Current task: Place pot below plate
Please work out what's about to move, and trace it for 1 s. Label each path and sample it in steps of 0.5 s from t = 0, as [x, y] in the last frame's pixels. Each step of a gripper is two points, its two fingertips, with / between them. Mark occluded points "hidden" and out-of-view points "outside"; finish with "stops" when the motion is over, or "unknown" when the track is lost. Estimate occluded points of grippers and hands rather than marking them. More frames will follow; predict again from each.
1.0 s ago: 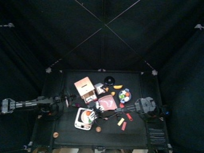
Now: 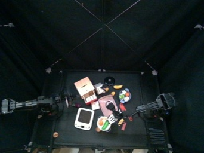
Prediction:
small pot with toy vegetables: [104, 124] [110, 127] [109, 127]
right gripper: [109, 123]/[107, 120] [114, 126]/[113, 124] [113, 128]/[111, 125]

